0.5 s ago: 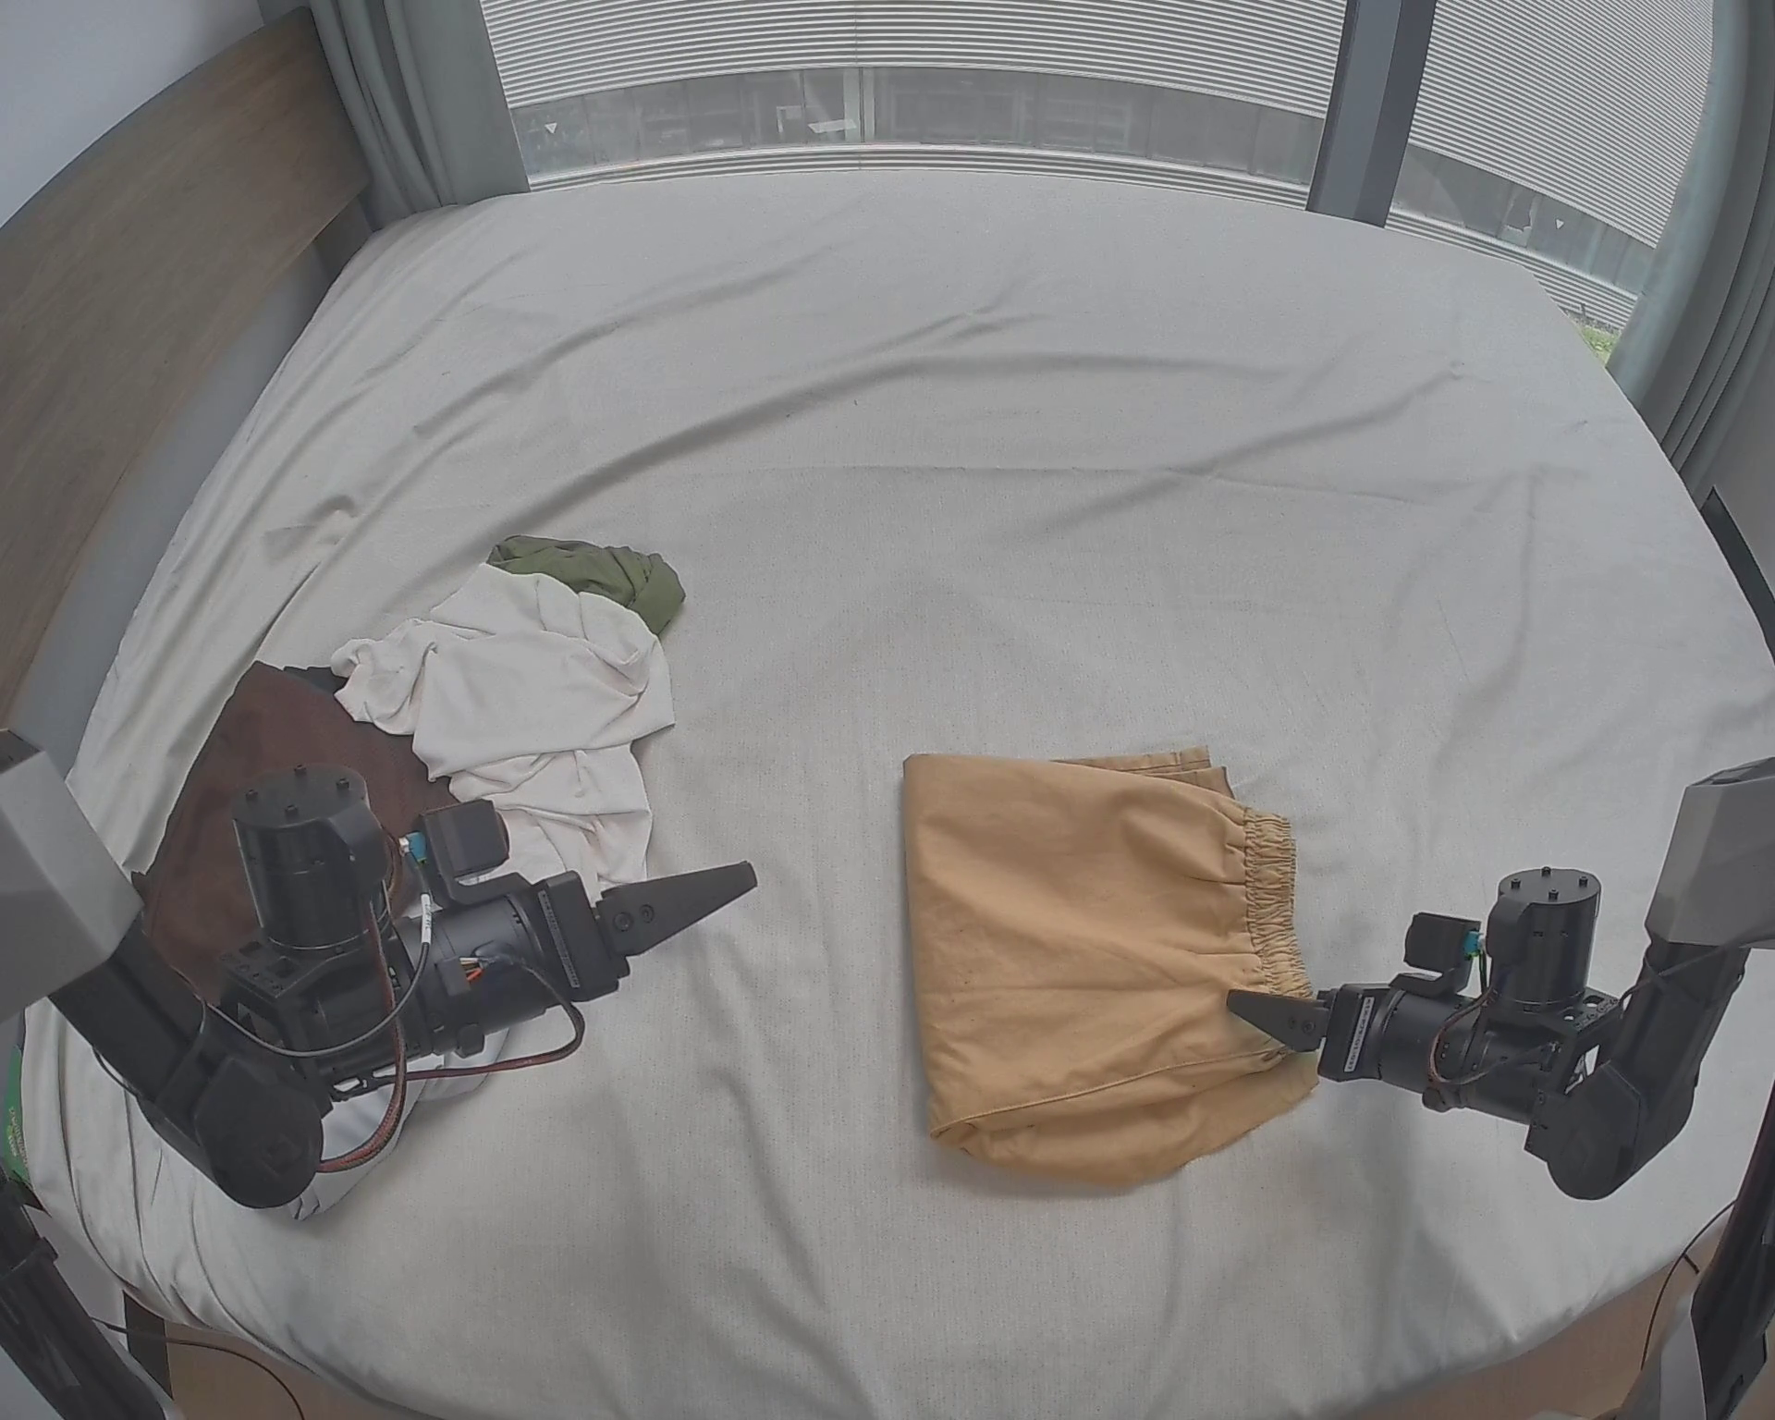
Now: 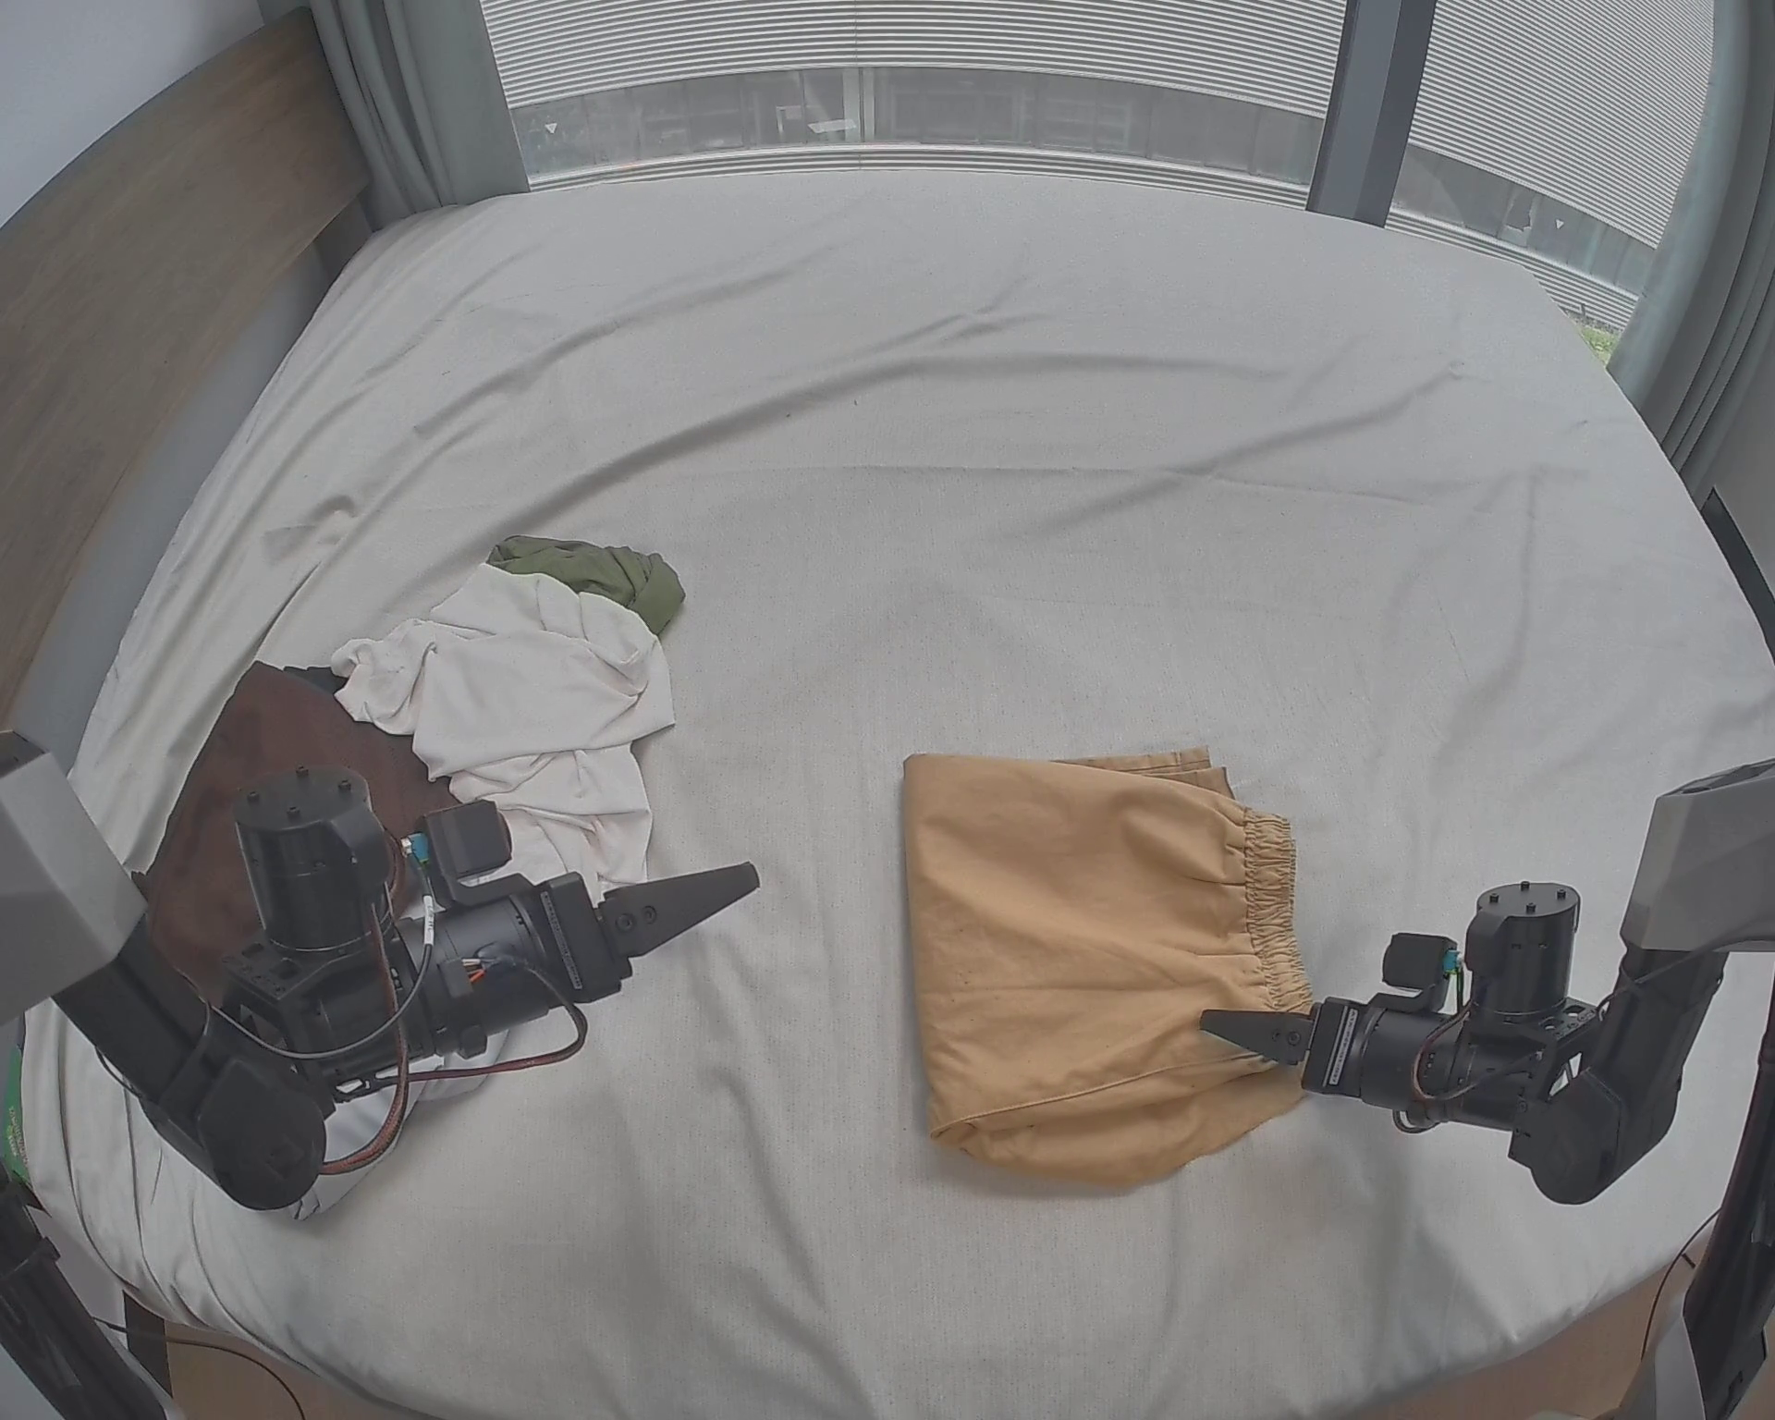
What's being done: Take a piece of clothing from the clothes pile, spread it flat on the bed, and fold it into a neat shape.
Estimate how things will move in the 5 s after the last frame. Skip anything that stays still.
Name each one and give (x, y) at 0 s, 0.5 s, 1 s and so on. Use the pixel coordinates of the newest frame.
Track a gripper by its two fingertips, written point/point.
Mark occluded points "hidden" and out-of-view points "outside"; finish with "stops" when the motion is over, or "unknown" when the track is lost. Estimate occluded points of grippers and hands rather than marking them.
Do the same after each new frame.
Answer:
folded tan shorts: (1096, 960) (1093, 960) (1090, 960) (1084, 956) (1068, 924) (1054, 870) (1037, 819) (1015, 767) (987, 684) (944, 602) (908, 541)
robot's right gripper: (1205, 1012)/(1280, 1027) (1179, 985)/(1243, 1010) (1166, 1003)/(1217, 1020) (1166, 996)/(1177, 999) (1144, 901)/(1154, 902) (1131, 816)/(1141, 818) (1124, 770)/(1134, 772) (1097, 694)/(1108, 699) (1066, 580)/(1077, 588) (1012, 497)/(1025, 507) (975, 441)/(988, 450)

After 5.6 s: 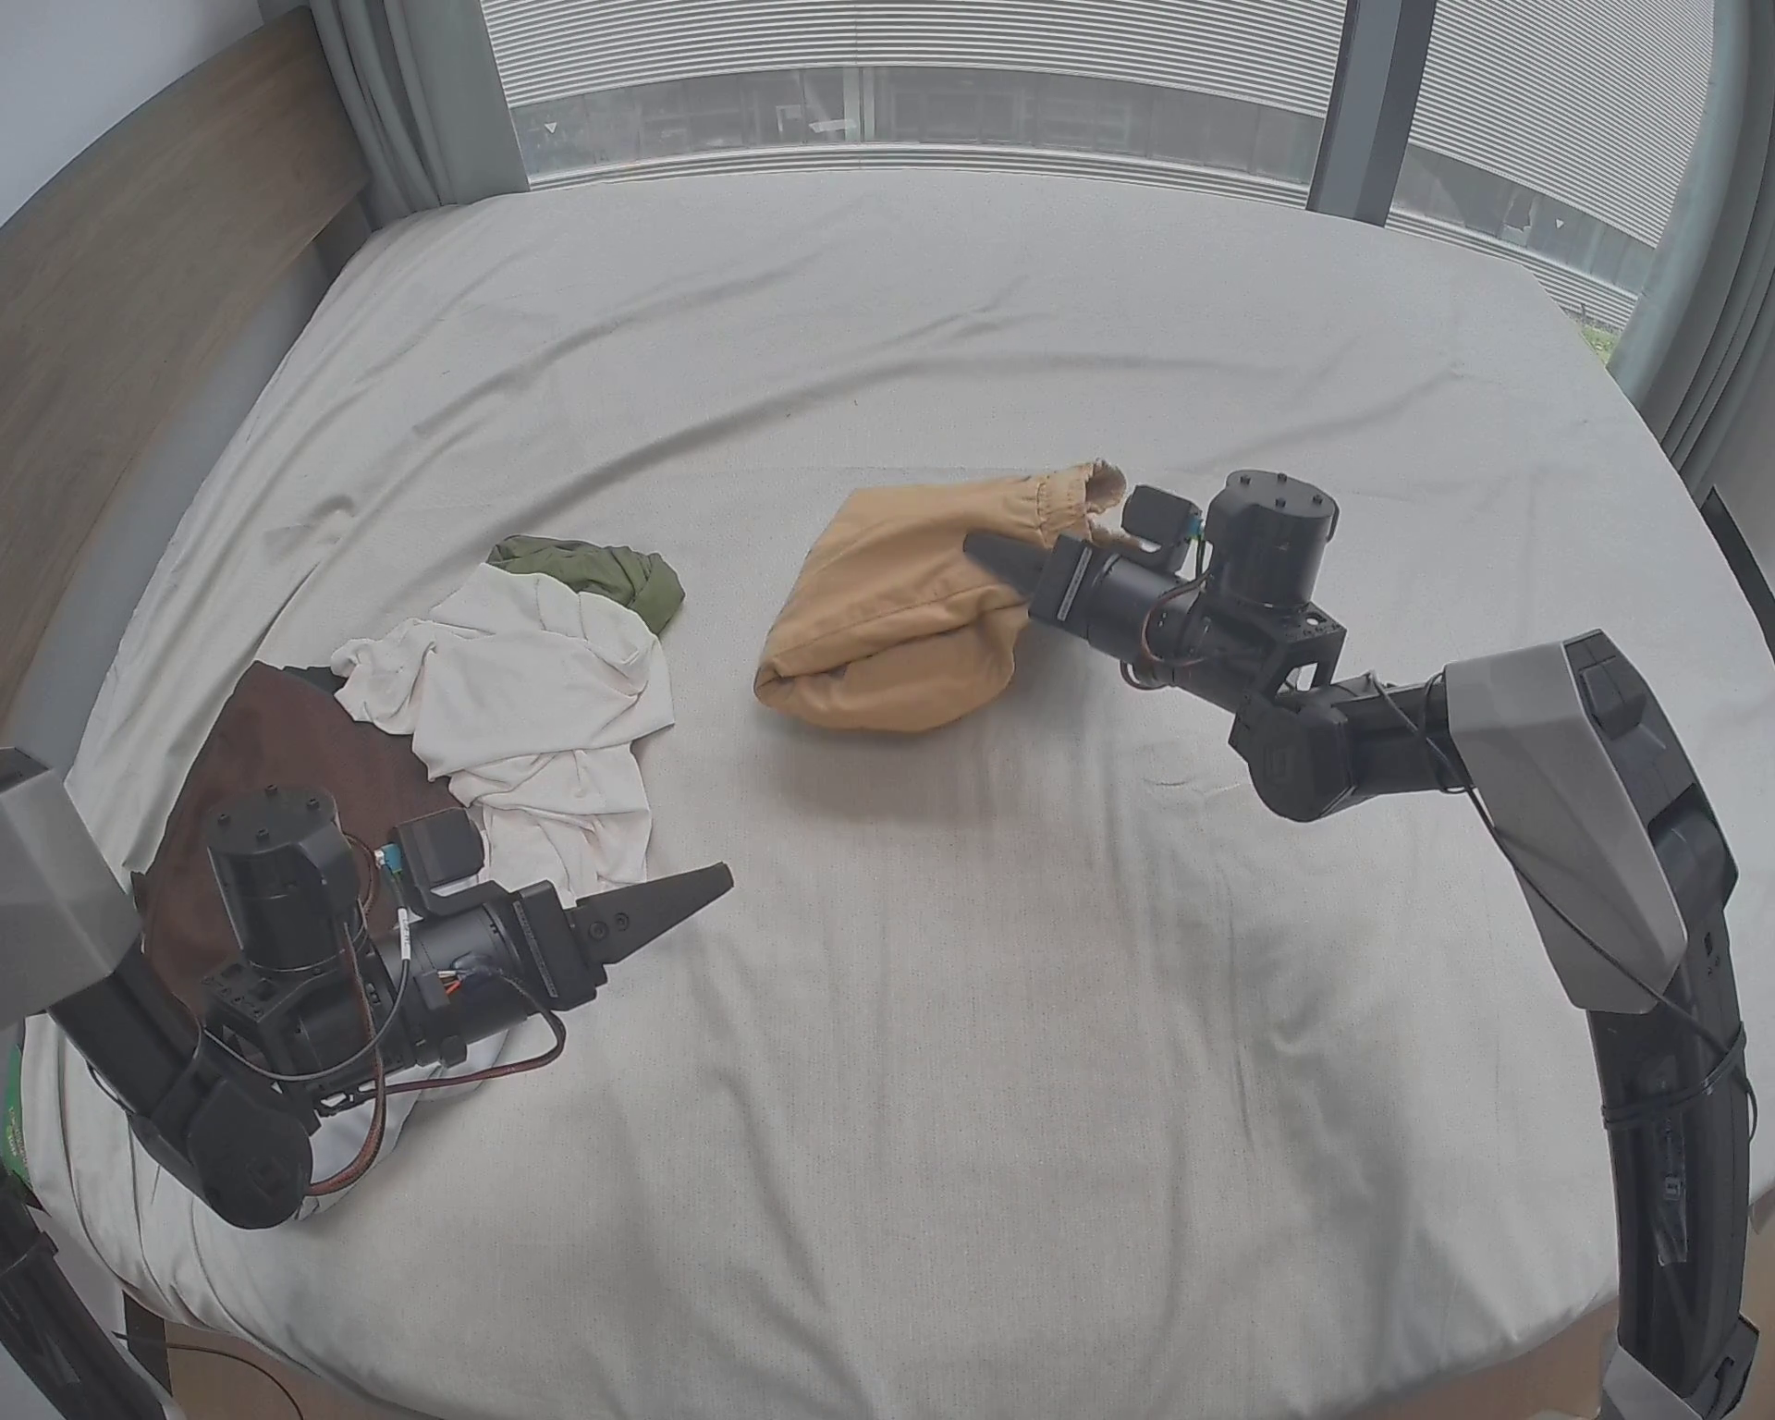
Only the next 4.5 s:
folded tan shorts: (921, 596) (935, 655) (949, 668) stops
robot's left gripper: (642, 897)/(722, 876) (640, 892)/(720, 871) (640, 890)/(721, 869) (608, 864)/(661, 887) (326, 859)/(338, 940) (205, 1031)/(255, 1134) (123, 1166)/(246, 1268) (138, 1190)/(283, 1318) (76, 1178)/(215, 1254) (121, 1191)/(254, 1298)
robot's right gripper: (974, 553)/(988, 558) (1013, 683)/(1027, 686) (1002, 764)/(1084, 767) (1121, 795)/(1208, 778) (1469, 883)/(1507, 803) (1667, 1131)/(1710, 1015) (1686, 1161)/(1772, 1097) (1687, 1173)/(1773, 1104) (1680, 1180)/(1771, 1111) (1673, 1186)/(1765, 1118)

